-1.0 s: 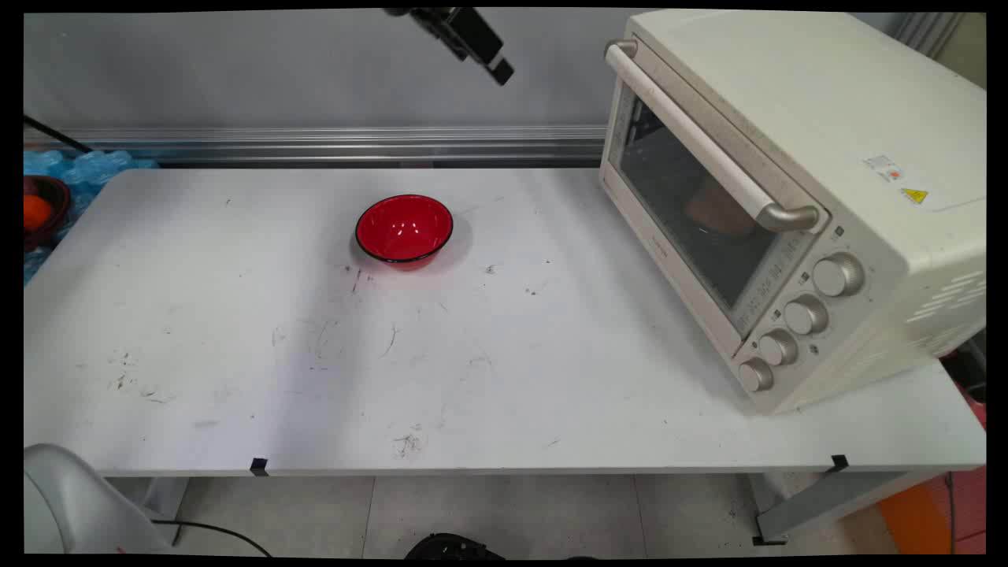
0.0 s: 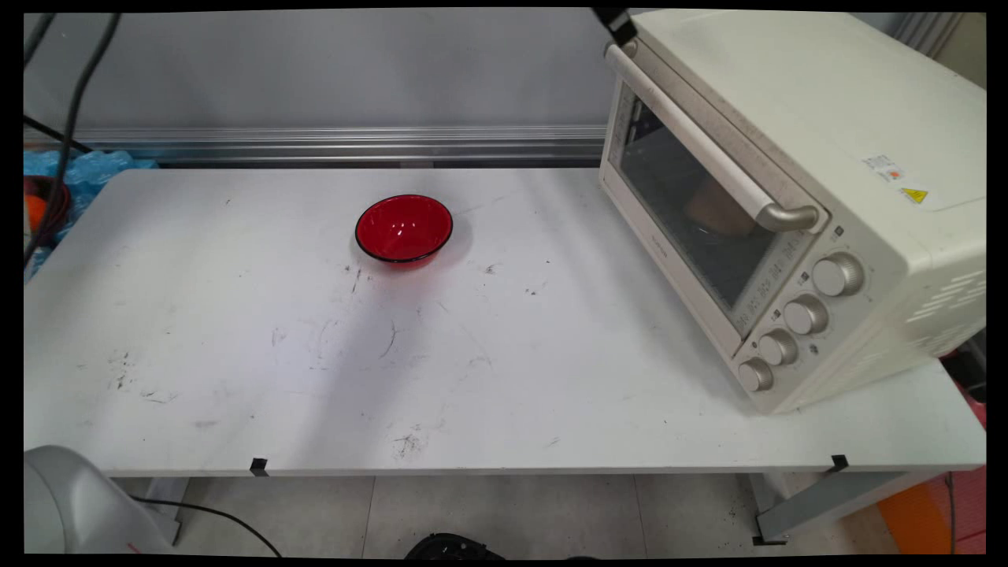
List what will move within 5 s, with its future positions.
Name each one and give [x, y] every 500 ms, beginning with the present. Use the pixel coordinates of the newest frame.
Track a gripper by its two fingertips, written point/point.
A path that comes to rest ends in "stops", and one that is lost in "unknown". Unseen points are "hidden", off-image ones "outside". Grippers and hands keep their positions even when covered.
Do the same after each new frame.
oven door with glass window and handle: [695, 189] [695, 189] [695, 189] [694, 189] [691, 192] [682, 195] [671, 201] [659, 208] [646, 218] [632, 231] [617, 246]
black robot gripper: [630, 41]/[624, 39] [649, 60]/[642, 58] [668, 80]/[660, 76] [685, 98]/[677, 94] [680, 112]/[672, 107] [667, 128]/[659, 123] [650, 146]/[642, 141] [629, 169]/[622, 163] [604, 190]/[597, 183] [577, 208]/[571, 201] [551, 224]/[545, 218]

